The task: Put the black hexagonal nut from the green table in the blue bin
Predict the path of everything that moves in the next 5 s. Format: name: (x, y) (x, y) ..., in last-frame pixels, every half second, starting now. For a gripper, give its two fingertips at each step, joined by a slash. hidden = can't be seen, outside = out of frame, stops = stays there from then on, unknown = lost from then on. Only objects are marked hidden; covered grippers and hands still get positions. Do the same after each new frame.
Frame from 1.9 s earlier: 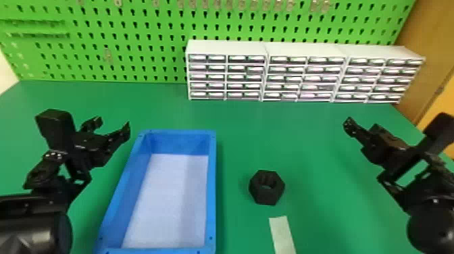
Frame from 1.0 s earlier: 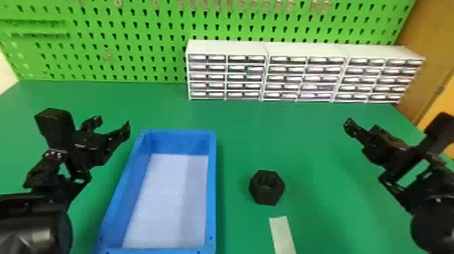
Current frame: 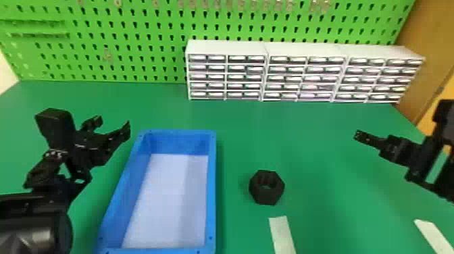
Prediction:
robot's right gripper: (356, 133)/(379, 141) (345, 133)/(370, 137) (331, 138)/(357, 138) (306, 144)/(332, 143) (287, 155)/(311, 151) (276, 167)/(300, 162) (275, 173)/(299, 167) (276, 171)/(300, 166) (274, 172)/(297, 168) (270, 176)/(293, 171) (269, 179)/(292, 174)

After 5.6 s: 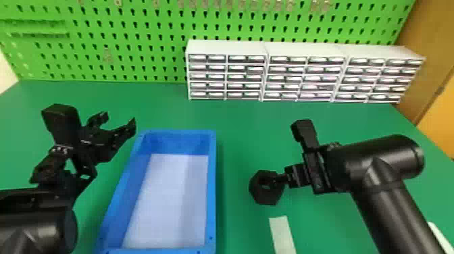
black hexagonal nut: (267, 187) (267, 189) (268, 190) (268, 191) (270, 190) (271, 189) (271, 188) (272, 186) (277, 177) (286, 159) (291, 124)
robot's right gripper: (269, 182)/(292, 177) (269, 184)/(292, 179) (269, 186)/(292, 182) (269, 188)/(292, 183) (272, 187)/(286, 184) (273, 187)/(282, 185) (274, 187)/(281, 185) (274, 185)/(282, 183) (280, 177)/(288, 175) (291, 158)/(299, 156) (298, 121)/(306, 119)

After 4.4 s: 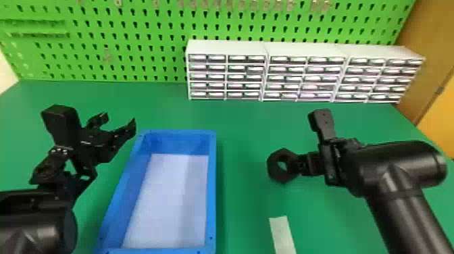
black hexagonal nut: (284, 166) (293, 131) (280, 98) (249, 80) (215, 94) (192, 115) (177, 134) (174, 153) (170, 171) (161, 173) (161, 176)
robot's right gripper: (288, 163)/(296, 162) (299, 127)/(307, 125) (286, 91)/(295, 89) (252, 71)/(261, 67) (218, 86)/(226, 81) (194, 106)/(202, 100) (179, 124)/(186, 117) (173, 131)/(181, 123) (171, 138)/(189, 120) (172, 137)/(191, 119) (181, 135)/(200, 119)

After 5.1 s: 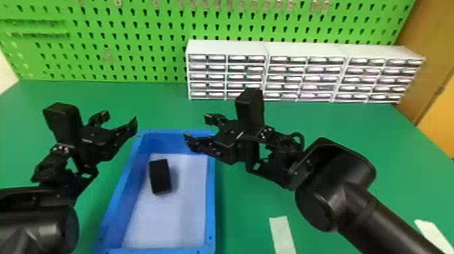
robot's left gripper: (111, 113)/(136, 118) (110, 113)/(134, 118) (107, 115)/(132, 119) (104, 116)/(129, 120) (89, 121)/(114, 121) (71, 125)/(96, 122) (74, 123)/(99, 121) (85, 114)/(109, 113) (96, 109)/(121, 109) (109, 103)/(132, 103) (111, 103)/(134, 103)
robot's right gripper: (184, 134)/(203, 118) (220, 123)/(239, 111) (270, 118)/(291, 110) (313, 117)/(336, 112) (347, 117)/(371, 118) (371, 128)/(392, 133) (376, 138)/(396, 146) (365, 140)/(383, 146) (366, 138)/(384, 145) (363, 139)/(380, 145) (362, 144)/(380, 151)

